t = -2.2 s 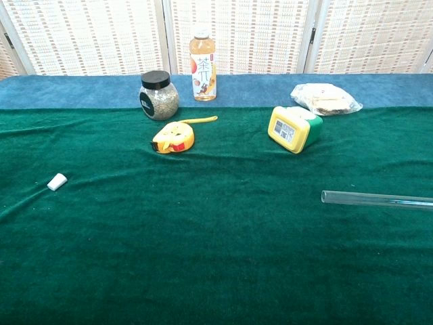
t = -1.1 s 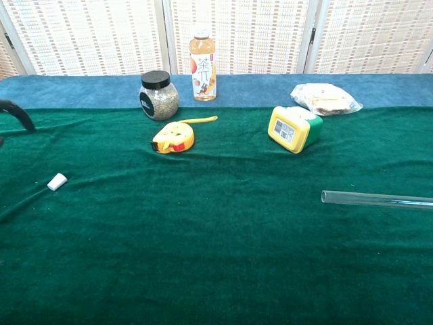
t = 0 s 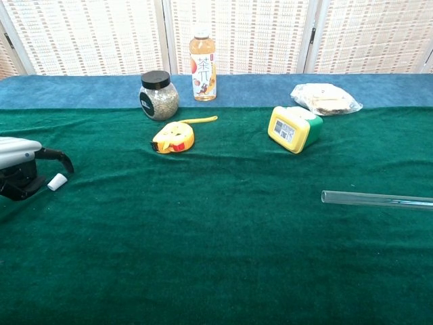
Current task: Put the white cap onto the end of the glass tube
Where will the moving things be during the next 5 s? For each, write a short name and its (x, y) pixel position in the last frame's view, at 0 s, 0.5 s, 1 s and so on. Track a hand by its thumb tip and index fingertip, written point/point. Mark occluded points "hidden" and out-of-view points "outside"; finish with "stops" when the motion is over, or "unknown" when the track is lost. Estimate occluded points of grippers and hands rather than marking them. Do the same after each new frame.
white cap: (58, 181) (52, 184) (43, 189) (40, 189) (40, 189) (40, 189) (40, 189) (40, 187) (38, 177) (37, 172) (39, 184)
left robot hand: (45, 179)/(72, 172) (31, 182)/(59, 179) (15, 185)/(44, 181) (13, 185)/(39, 179) (30, 193)/(46, 177) (35, 193)/(48, 179) (37, 192)/(46, 181) (37, 190)/(44, 181) (35, 179)/(42, 170) (33, 174)/(40, 164) (35, 186)/(42, 176)

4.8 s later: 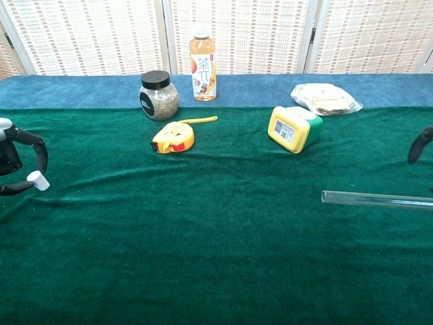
white cap: (38, 181) (41, 189) (39, 192) (38, 194) (38, 190) (37, 153) (51, 84) (84, 70) (114, 66) (128, 69) (132, 72)
clear glass tube: (382, 200) (382, 200) (382, 200) (381, 200) (377, 195) (356, 170) (281, 141) (222, 126) (202, 119) (196, 116) (195, 116)
left robot hand: (34, 183)/(41, 173) (37, 192)/(44, 181) (35, 194)/(42, 184) (34, 196)/(41, 186) (34, 191)/(41, 181) (30, 154)/(37, 144) (42, 87)/(49, 74) (75, 74)/(82, 59) (104, 70)/(112, 54) (119, 72)/(126, 56) (122, 75)/(129, 60)
right robot hand: (431, 190)/(411, 161) (394, 204)/(380, 183) (382, 210)/(372, 193) (381, 209)/(373, 194) (375, 201)/(367, 190) (353, 176)/(346, 164) (283, 150)/(277, 138) (225, 135)/(221, 123) (205, 128)/(202, 117) (200, 124)/(197, 113) (197, 124)/(194, 113)

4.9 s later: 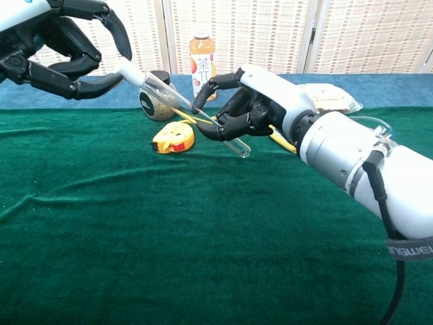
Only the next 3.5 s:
white cap: (132, 72) (131, 73) (135, 75) (133, 77) (132, 80) (132, 91) (171, 136) (195, 184)
clear glass tube: (195, 116) (194, 118) (191, 120) (192, 121) (187, 125) (187, 128) (227, 150) (244, 179)
left robot hand: (122, 75)/(129, 60) (122, 77)/(129, 61) (126, 79)/(132, 64) (124, 81)/(131, 66) (127, 84)/(134, 70) (126, 95)/(137, 78) (100, 106)/(118, 43) (64, 117)/(81, 48)
right robot hand: (197, 124)/(194, 112) (196, 127)/(194, 116) (194, 129)/(192, 117) (194, 130)/(192, 119) (185, 133)/(185, 121) (187, 136)/(185, 124) (224, 156)/(223, 145) (250, 185)/(241, 166)

